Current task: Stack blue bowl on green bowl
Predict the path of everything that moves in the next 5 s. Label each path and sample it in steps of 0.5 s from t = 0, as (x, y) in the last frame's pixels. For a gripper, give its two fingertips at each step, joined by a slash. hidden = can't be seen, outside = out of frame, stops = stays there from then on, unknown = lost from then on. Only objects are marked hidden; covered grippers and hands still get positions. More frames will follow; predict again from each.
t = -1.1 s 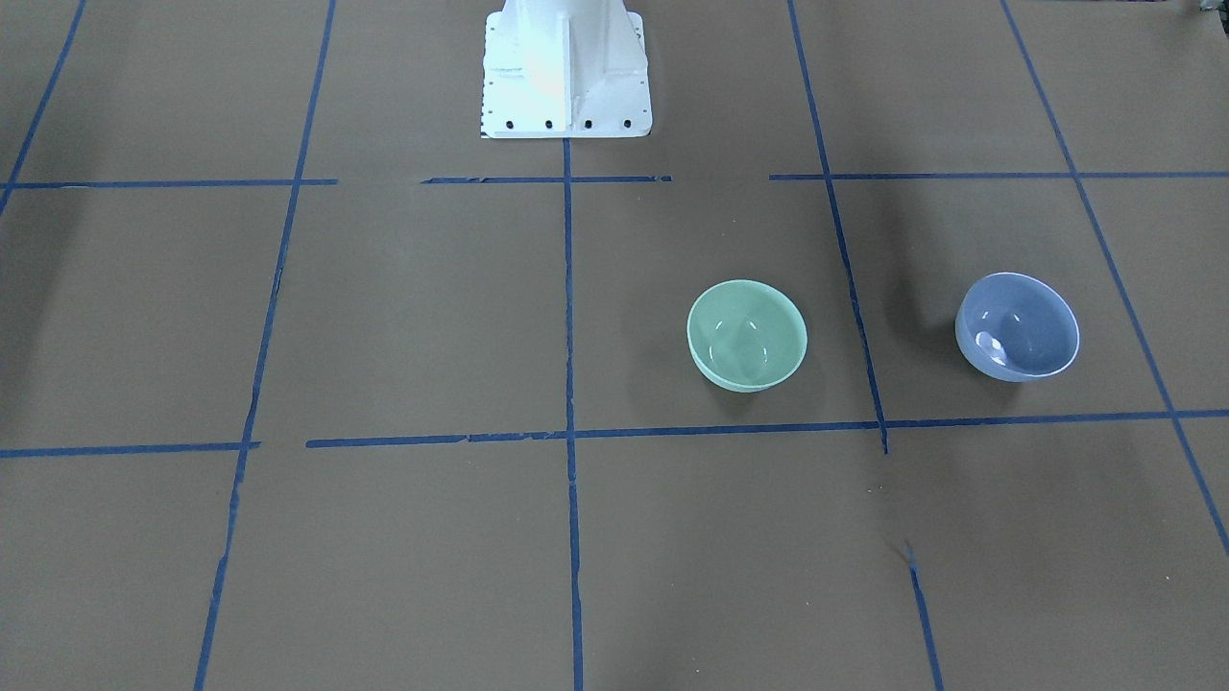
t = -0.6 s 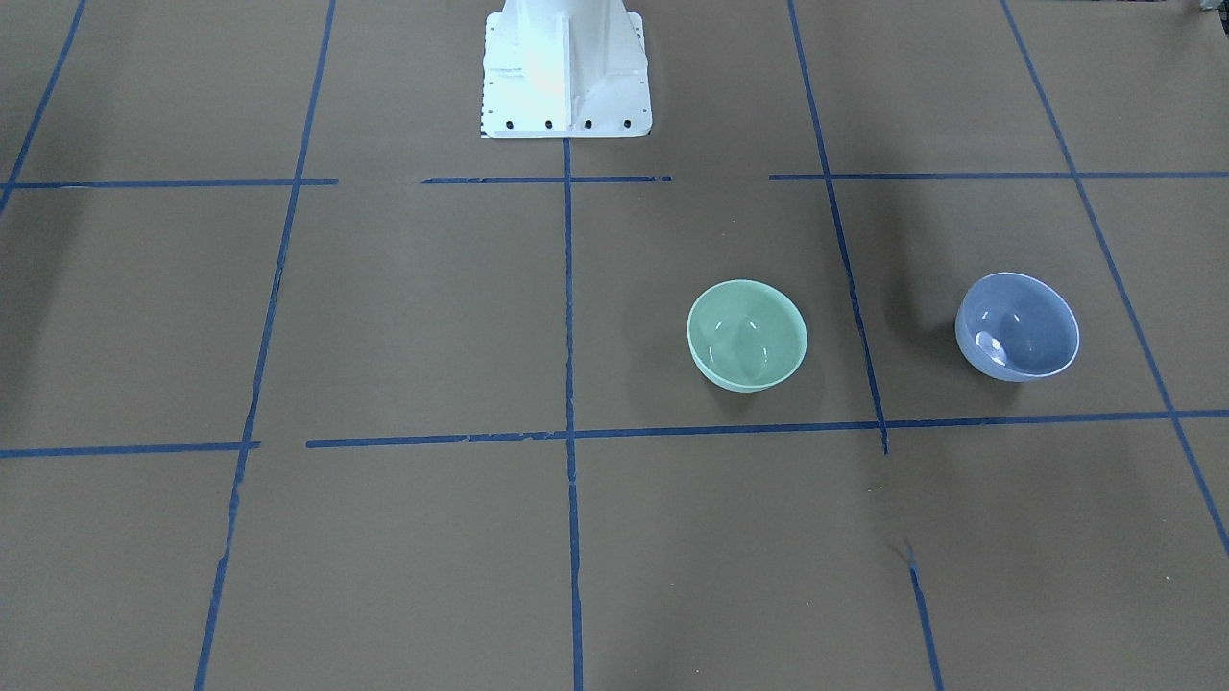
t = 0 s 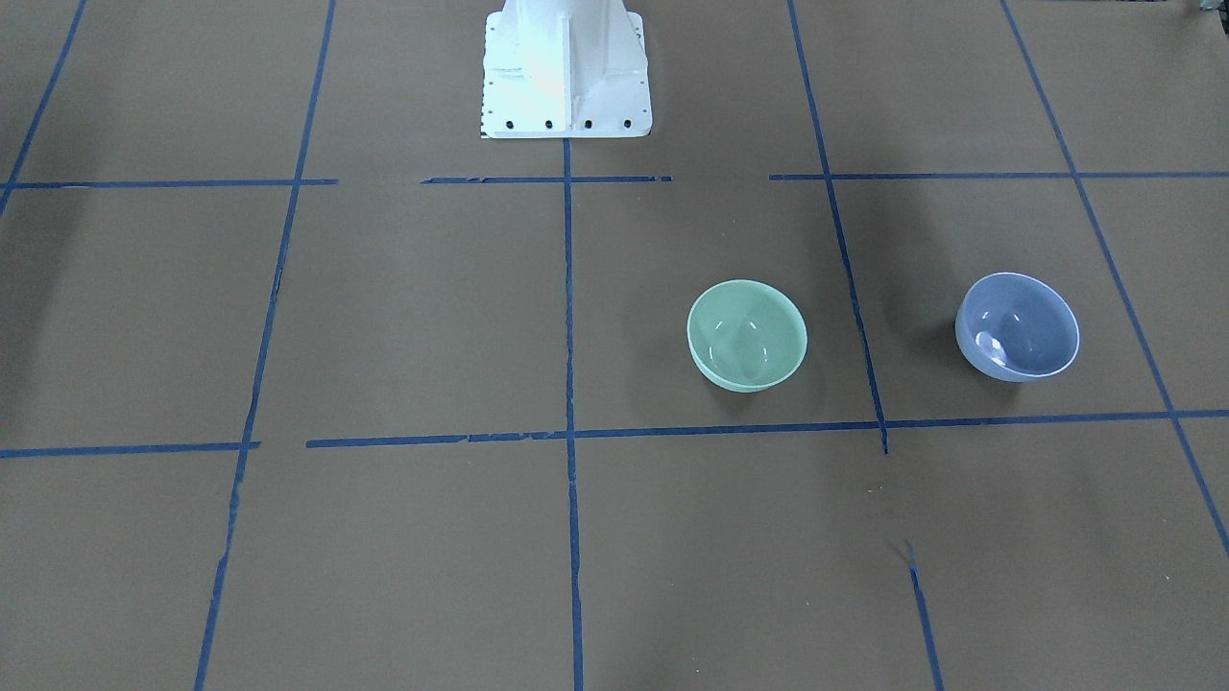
blue bowl: (1016, 326) (1016, 326) (1016, 326) (1016, 326) (1011, 308) (1003, 277) (1005, 225) (966, 212) (871, 255) (776, 297) (757, 316)
robot's left gripper: outside (1220, 289)/(1152, 283) (1120, 309)/(1058, 307) (1094, 324)/(1039, 322) (1058, 327)/(1056, 327) (1044, 290)/(1041, 290) (1079, 222)/(1075, 221) (981, 204)/(977, 204) (837, 264)/(834, 264) (811, 302)/(808, 302) (803, 303)/(793, 303)

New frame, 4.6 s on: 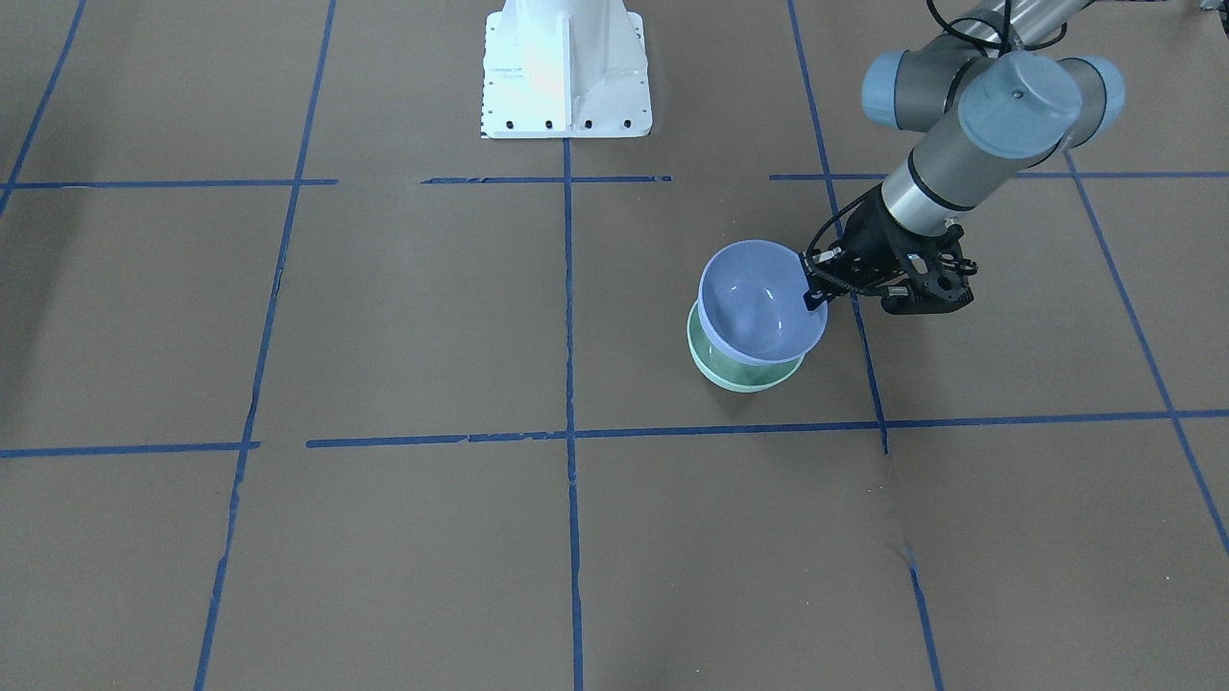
blue bowl: (762, 303) (756, 318) (751, 328) stops
robot's left gripper: (810, 304)/(807, 304) (803, 303)/(790, 303) (835, 300)/(776, 294) (957, 330)/(886, 315) (1183, 341)/(1094, 319) outside outside outside stops

